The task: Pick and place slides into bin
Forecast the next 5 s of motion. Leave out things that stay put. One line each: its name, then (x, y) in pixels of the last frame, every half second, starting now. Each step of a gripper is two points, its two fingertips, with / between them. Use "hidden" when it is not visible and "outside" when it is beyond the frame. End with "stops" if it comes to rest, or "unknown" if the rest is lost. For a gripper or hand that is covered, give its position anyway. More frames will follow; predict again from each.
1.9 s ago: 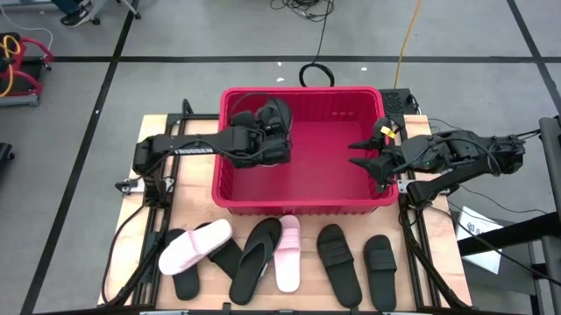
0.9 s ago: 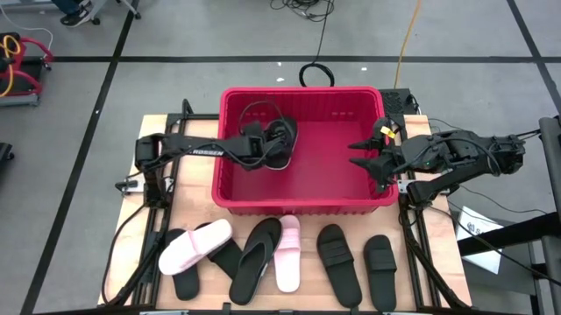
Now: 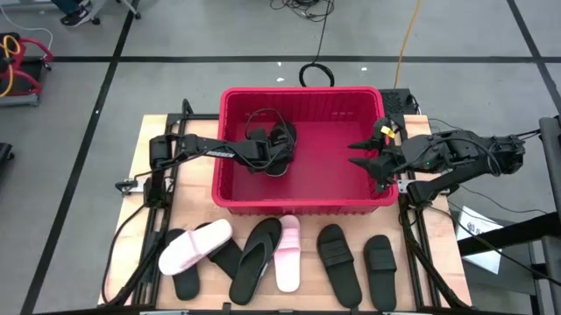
robot's left gripper: (267, 137)/(267, 137) (270, 141)/(270, 141) (268, 143)/(273, 142) (268, 133)/(275, 134) (269, 144)/(275, 150) (252, 213)/(254, 222) (249, 247)/(251, 256) (255, 241)/(258, 249) (256, 232)/(259, 239) (256, 231)/(260, 237) (256, 237)/(257, 237)
robot's right gripper: (349, 159)/(348, 148) (349, 159)/(349, 148) (349, 159)/(349, 148) (349, 159)/(349, 148) (349, 161)/(348, 149) (349, 173)/(347, 161) (351, 188)/(347, 175) stops

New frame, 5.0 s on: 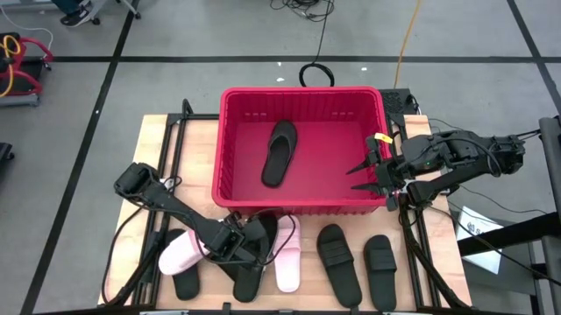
black flip-flop: (255, 257) (251, 270) (261, 224) (258, 152) (255, 141) (254, 144) (252, 143) (251, 146) (250, 149) stops
robot's left gripper: (256, 237)/(257, 237) (260, 247)/(260, 247) (268, 206)/(268, 206) (261, 120)/(261, 120) (252, 120)/(252, 120) (253, 125)/(253, 125) (252, 123)/(252, 123) (257, 131)/(257, 131) (253, 133)/(253, 133) (249, 130)/(249, 130) (250, 136)/(250, 136)

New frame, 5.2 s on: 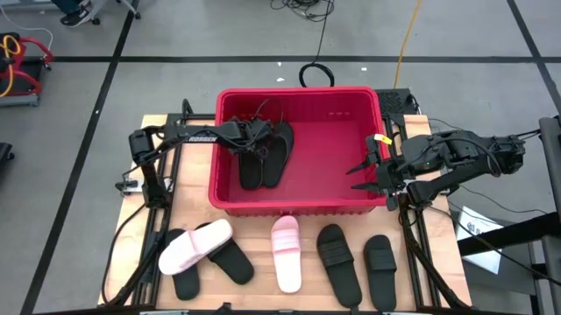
robot's left gripper: (250, 135)/(250, 135) (248, 132)/(252, 136) (249, 133)/(255, 139) (246, 126)/(251, 133) (254, 153)/(257, 161) (254, 158)/(257, 166) (255, 156)/(258, 165) (255, 157)/(258, 166) (256, 158)/(258, 167) (256, 158)/(258, 167) (255, 153)/(258, 161)
robot's right gripper: (351, 187)/(347, 175) (351, 187)/(347, 175) (351, 187)/(347, 175) (357, 182)/(354, 169) (374, 204)/(373, 203) (393, 241)/(393, 241) (383, 247)/(383, 247) (392, 267)/(392, 267) (399, 267)/(399, 267) (402, 275)/(402, 275) (408, 281)/(408, 281)

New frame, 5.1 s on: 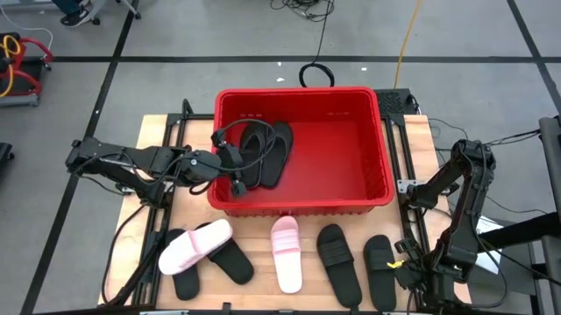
black slide sandal: (380, 272) (380, 272) (380, 272) (380, 270) (380, 265) (380, 261) (382, 265) (385, 273) (392, 276) (395, 268) (380, 245)
robot's left gripper: (255, 152)/(258, 160) (255, 152)/(258, 161) (255, 152)/(258, 161) (255, 152)/(258, 160) (255, 152)/(258, 160) (255, 152)/(258, 160) (255, 152)/(258, 160) (256, 154)/(259, 162) (257, 157)/(259, 166) (258, 160)/(260, 168) (262, 172)/(264, 180)
robot's right gripper: (407, 280)/(407, 279) (401, 277)/(396, 266) (392, 278)/(390, 267) (392, 265)/(391, 257) (391, 258)/(391, 256) (392, 252)/(392, 252) (391, 254)/(391, 254) (393, 257)/(393, 257) (400, 259)/(400, 259) (402, 251)/(402, 251) (382, 223)/(382, 223)

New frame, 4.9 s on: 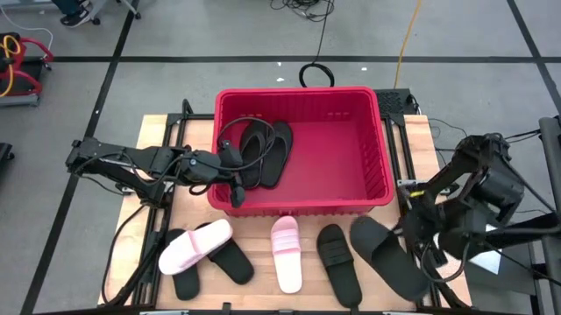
black slide sandal: (389, 258) (357, 209) (331, 197) (319, 194) (318, 192) (317, 192) (317, 191) (318, 186) (307, 162) (294, 133) (286, 114)
robot's left gripper: (260, 168)/(262, 176) (278, 183)/(277, 190) (291, 187)/(290, 190) (288, 184)/(288, 188) (288, 177)/(289, 180) (294, 180)/(294, 183) (295, 185)/(296, 188) (297, 184)/(297, 184) (295, 161)/(295, 161) (287, 133)/(287, 133) (281, 117)/(281, 117)
robot's right gripper: (390, 234)/(390, 234) (360, 196)/(360, 196) (334, 188)/(334, 188) (323, 184)/(323, 184) (322, 184)/(322, 184) (321, 182)/(321, 182) (321, 181)/(321, 181) (321, 181)/(321, 179) (326, 175)/(326, 164) (345, 157)/(350, 144) (355, 159)/(359, 146)

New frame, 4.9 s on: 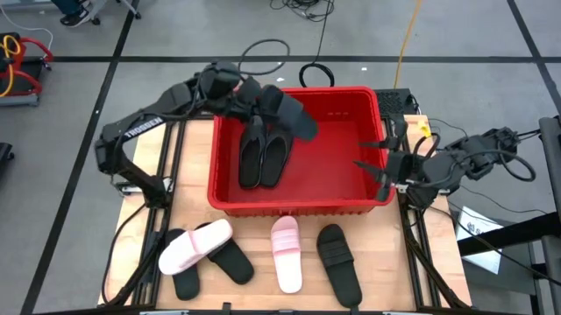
black slide sandal: (283, 110) (295, 127) (303, 137) (306, 137) (307, 139) (305, 150) stops
robot's left gripper: (278, 118)/(278, 118) (293, 127)/(293, 127) (302, 150)/(302, 150) (304, 150)/(304, 150) (303, 151)/(303, 151) (299, 160)/(299, 160) (303, 154)/(303, 154) (302, 149)/(302, 149) (301, 145)/(301, 145) (300, 141)/(300, 141) (300, 140)/(300, 140)

